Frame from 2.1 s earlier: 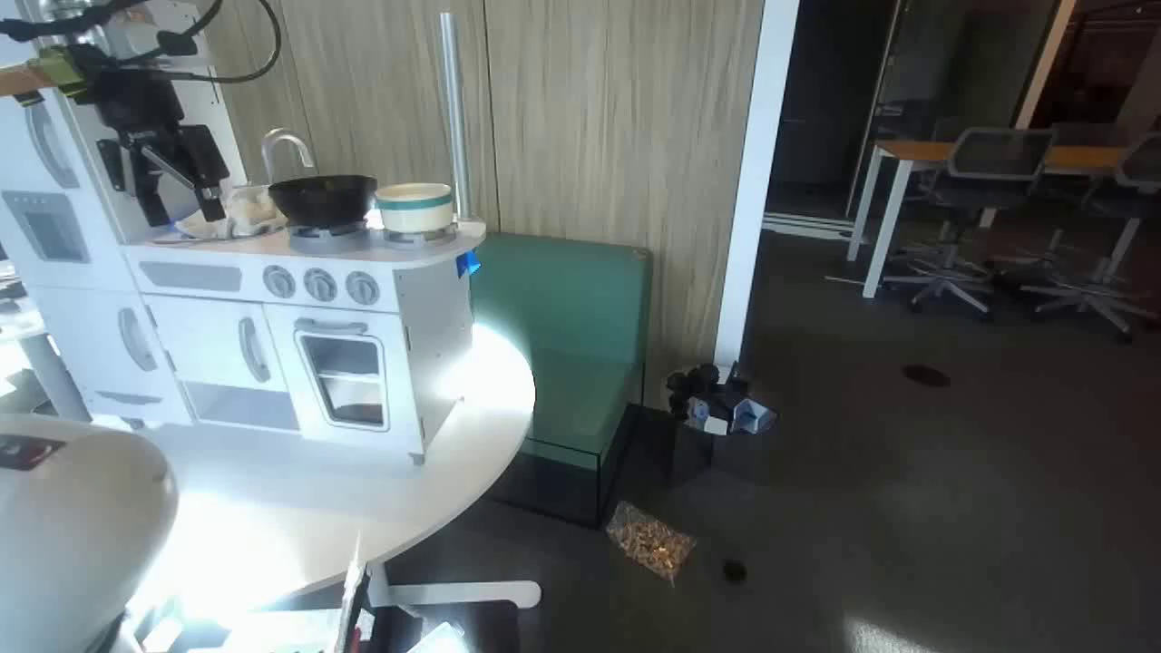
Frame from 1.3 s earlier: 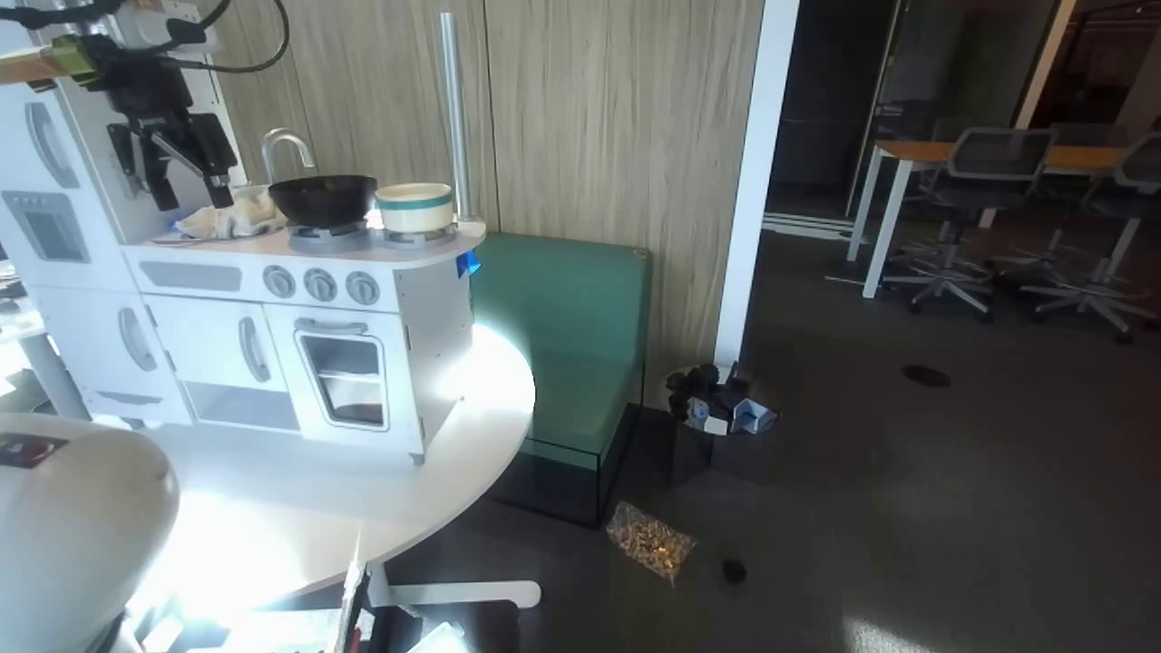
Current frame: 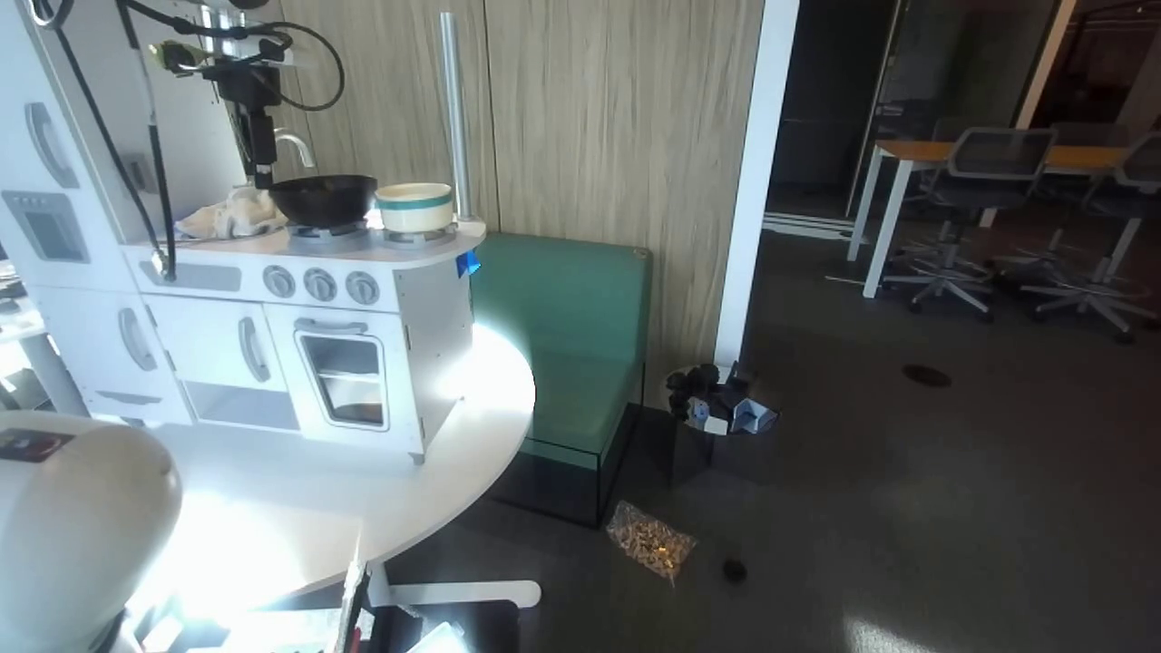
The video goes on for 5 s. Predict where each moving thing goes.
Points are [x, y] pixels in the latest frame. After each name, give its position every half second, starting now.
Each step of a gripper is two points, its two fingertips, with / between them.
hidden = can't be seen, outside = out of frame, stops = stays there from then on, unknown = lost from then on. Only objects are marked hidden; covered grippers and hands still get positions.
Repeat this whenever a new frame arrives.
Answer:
black bowl: [323, 201] [323, 201] [323, 201] [310, 199] [299, 195] [300, 174] [314, 116] [343, 115] [372, 115] [392, 110] [385, 96]
gripper: [268, 190]/[257, 177] [284, 206]/[281, 190] [305, 226]/[308, 210] [300, 213]/[301, 207] [298, 204]/[299, 203] [299, 176]/[299, 176] [307, 110]/[308, 110] [333, 86]/[335, 87] [377, 89]/[378, 90] [365, 86]/[366, 87] [356, 68]/[358, 69]

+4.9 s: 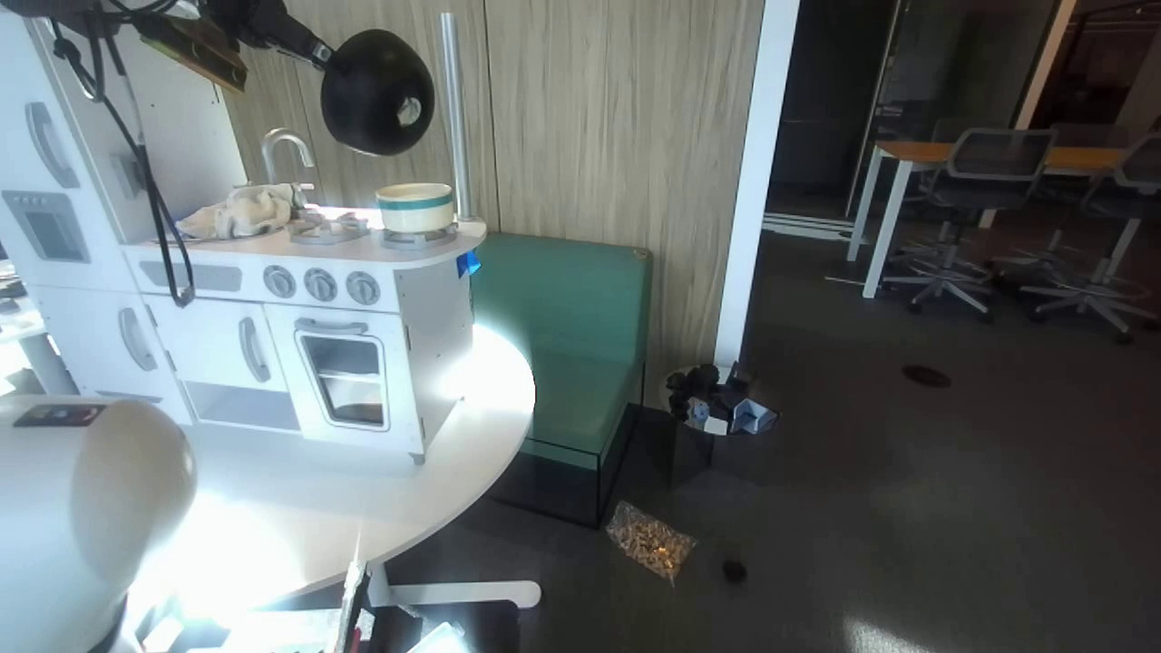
black bowl: [377, 93] [408, 106] [414, 110] [418, 112] [420, 114] [416, 115] [412, 116] [420, 108] stops
gripper: [349, 67]/[351, 68] [383, 75]/[385, 76] [389, 87]/[390, 89] [386, 80]/[387, 81] [405, 87]/[406, 89] [403, 82]/[404, 84] [390, 83]/[390, 85] [395, 73]/[397, 75] stops

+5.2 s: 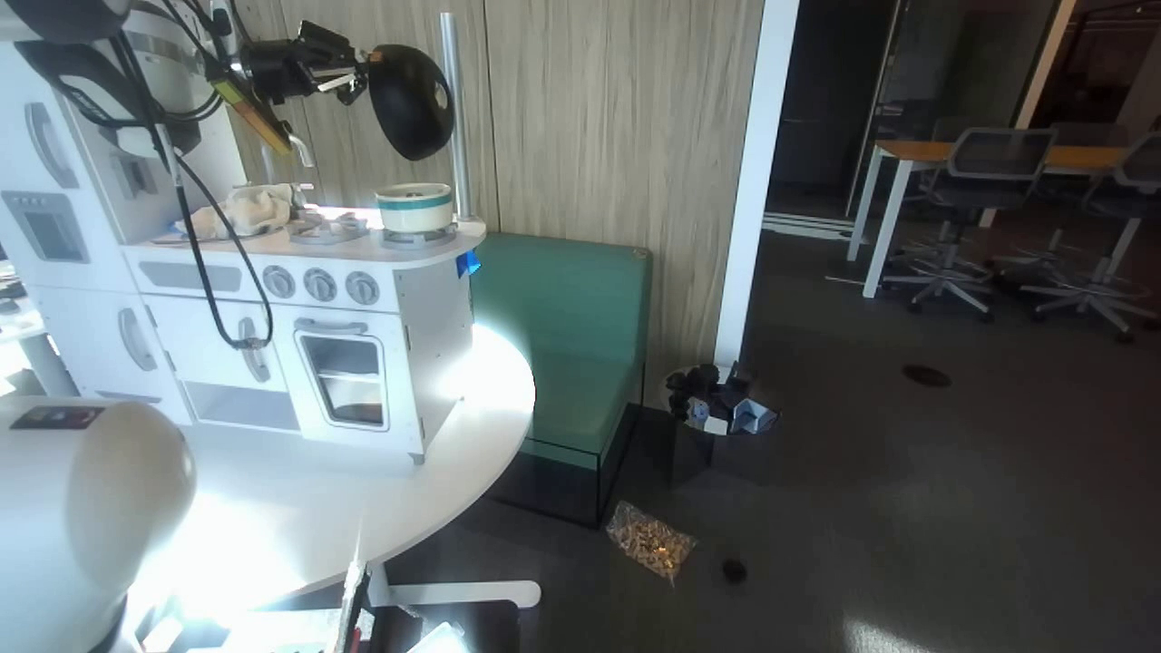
black bowl: [410, 103] [346, 86] [304, 89] [288, 115] [283, 146] [300, 178] [307, 191] stops
gripper: [384, 58]/[385, 60] [332, 47]/[332, 49] [306, 55]/[305, 56] [320, 102]/[319, 102] [316, 140]/[314, 140] [342, 171]/[341, 171] [347, 187]/[345, 187] [344, 187]/[335, 186] [346, 167]/[317, 163] [274, 132]/[235, 129] [265, 125]/[225, 124]

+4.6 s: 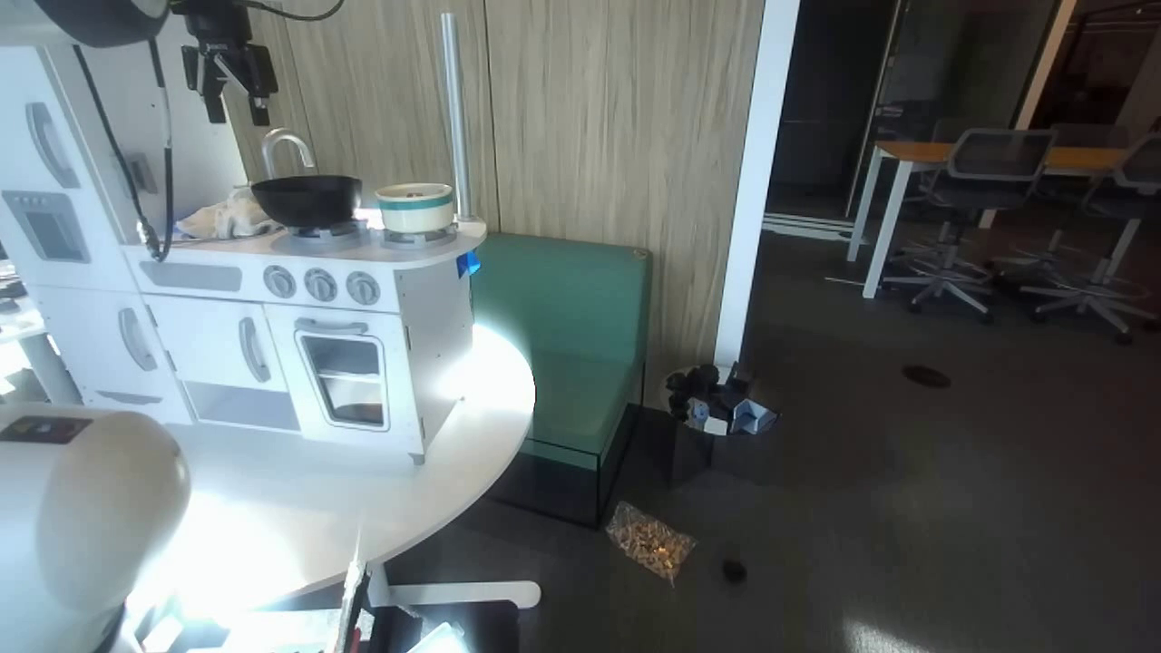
gripper: [265, 127]/[225, 125] [264, 128]/[224, 127] [210, 186]/[167, 171] [167, 213]/[126, 193] [169, 216]/[131, 196] [117, 230]/[103, 212] [153, 243]/[151, 229] [175, 252]/[172, 239] [182, 241]/[175, 228] [188, 241]/[181, 228] [177, 260]/[170, 250]

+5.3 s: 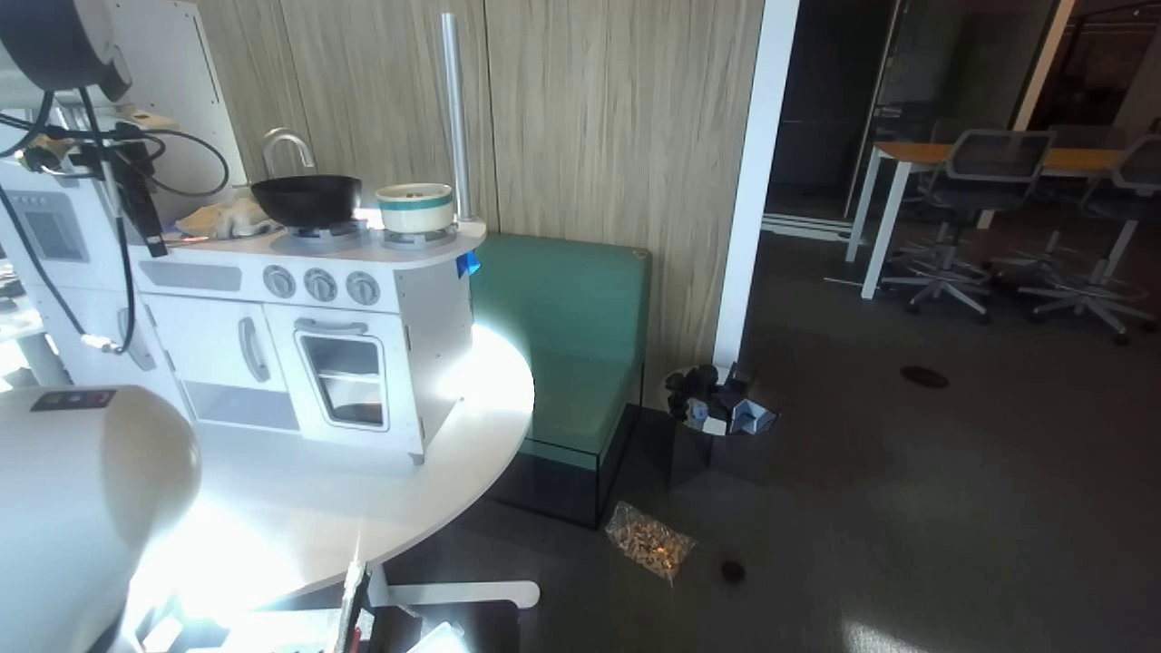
metal spoon: [203, 238] [210, 226] [209, 216] [210, 216] [213, 215] [217, 215] [220, 216] [219, 215] [216, 208] [195, 175] [168, 117]
gripper: [163, 255]/[158, 249] [164, 248]/[163, 247] [166, 248]/[165, 247] [170, 243]/[164, 237] [190, 232]/[181, 226] [200, 235]/[187, 230] [212, 242]/[197, 239] [204, 240]/[198, 239] [195, 240]/[193, 239] [167, 206]/[165, 205] [132, 138]/[129, 136]

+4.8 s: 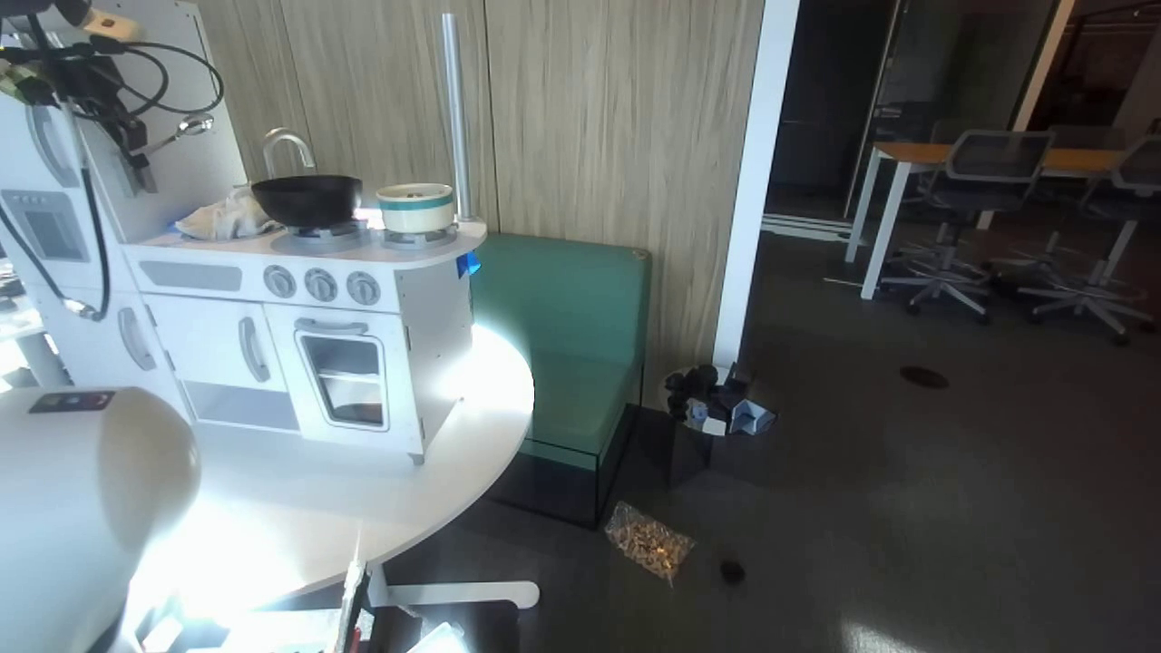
metal spoon: [174, 138] [160, 88] [158, 71] [254, 91] [274, 127] [273, 140] [272, 152] hidden hidden hidden hidden
gripper: [144, 166]/[142, 165] [115, 113]/[112, 110] [89, 77]/[87, 73] [194, 110]/[194, 107] [206, 150]/[206, 147] [211, 176]/[211, 172] [213, 187]/[212, 158] [175, 193]/[168, 151] [170, 170]/[168, 137] [179, 155]/[183, 126] [203, 169]/[207, 143]

